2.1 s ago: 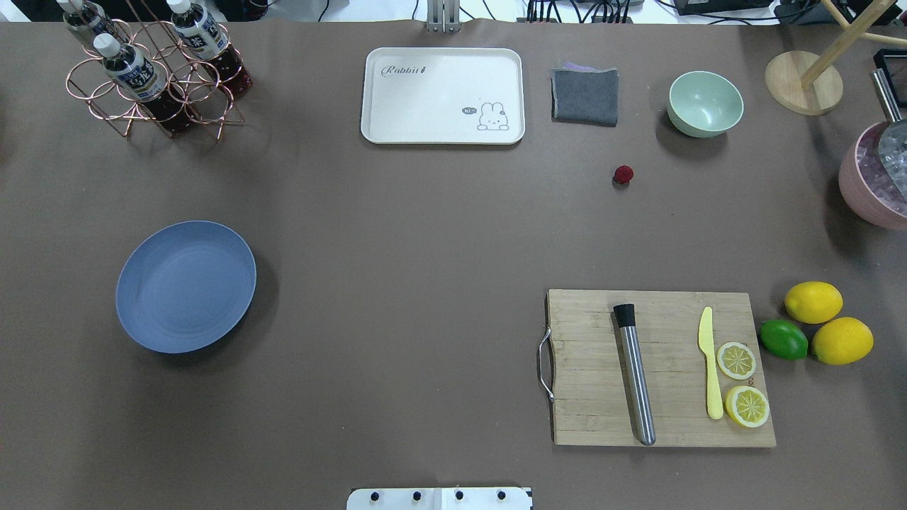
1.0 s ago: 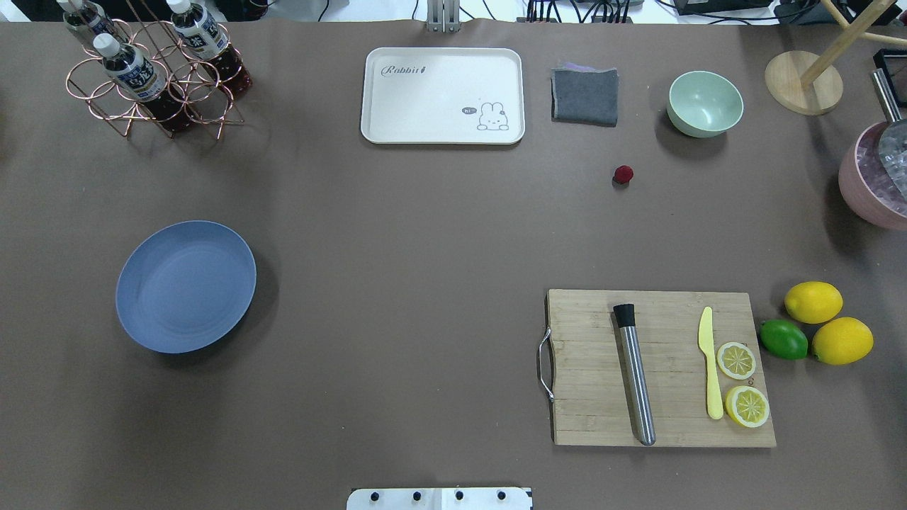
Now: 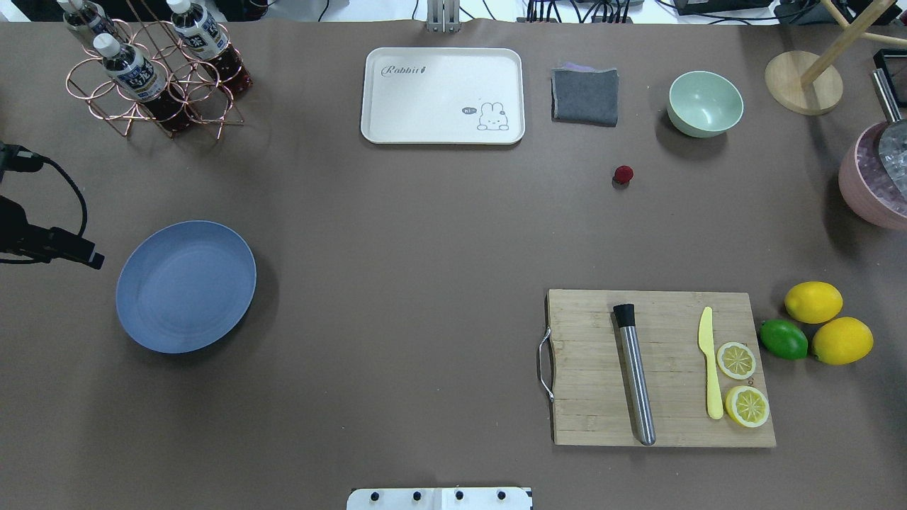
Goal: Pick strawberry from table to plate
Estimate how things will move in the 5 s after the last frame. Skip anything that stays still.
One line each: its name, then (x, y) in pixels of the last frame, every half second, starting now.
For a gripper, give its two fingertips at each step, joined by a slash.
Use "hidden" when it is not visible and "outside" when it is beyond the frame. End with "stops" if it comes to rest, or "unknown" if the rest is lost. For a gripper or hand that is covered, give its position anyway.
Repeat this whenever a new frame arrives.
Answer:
blue plate: (186, 286) (186, 286) (186, 286) (186, 286) (186, 286) (216, 276) (316, 253) (419, 262) (457, 284) (463, 293) (461, 298)
robot's left gripper: (52, 257)/(99, 263) (103, 276)/(149, 282) (106, 283)/(147, 289) (109, 286)/(144, 291) (131, 288)/(136, 289) (181, 276)/(183, 276) (295, 251)/(297, 250) (363, 276)/(366, 275) (389, 300)/(392, 300) (396, 301)/(398, 300) (394, 309)/(397, 308)
robot's right gripper: outside outside outside outside outside (885, 193)/outside (727, 167)/(779, 167) (651, 158)/(700, 158) (616, 161)/(661, 159) (606, 171)/(646, 169) (611, 171)/(628, 171)

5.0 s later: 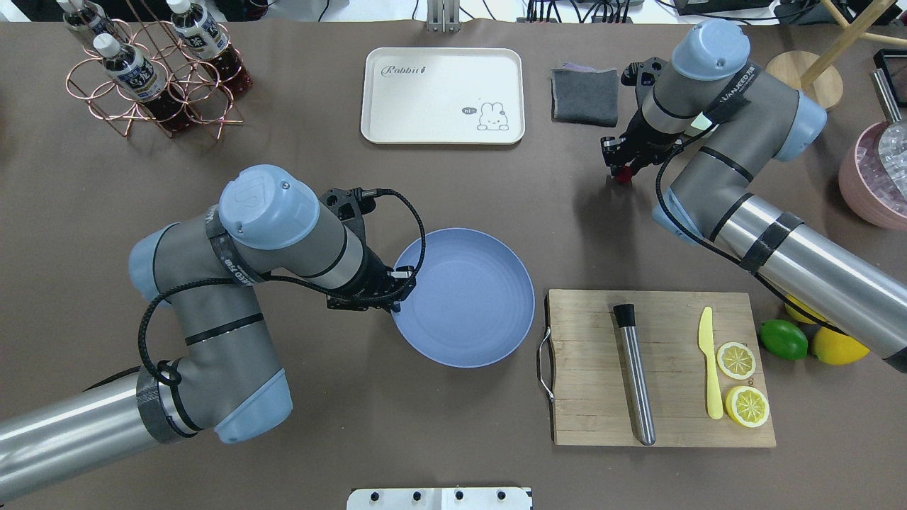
blue plate: (462, 297) (451, 306) stops
red strawberry: (624, 174) (608, 165) (557, 175) (494, 251) (460, 303) (445, 322) stops
robot's left gripper: (394, 308)/(396, 307) (383, 315)/(385, 315) (363, 305)/(392, 299) (330, 267)/(383, 256) (307, 248)/(360, 239) (303, 249)/(356, 239) (293, 251)/(345, 242) (270, 217)/(324, 206) (133, 164)/(192, 165) outside/(14, 152) outside
robot's right gripper: (611, 172)/(629, 171) (602, 159)/(619, 159) (545, 172)/(563, 174) (474, 253)/(493, 255) (442, 308)/(461, 310) (433, 315)/(458, 317) (427, 282)/(480, 289) (558, 167)/(613, 176) (762, 103)/(815, 100) outside outside

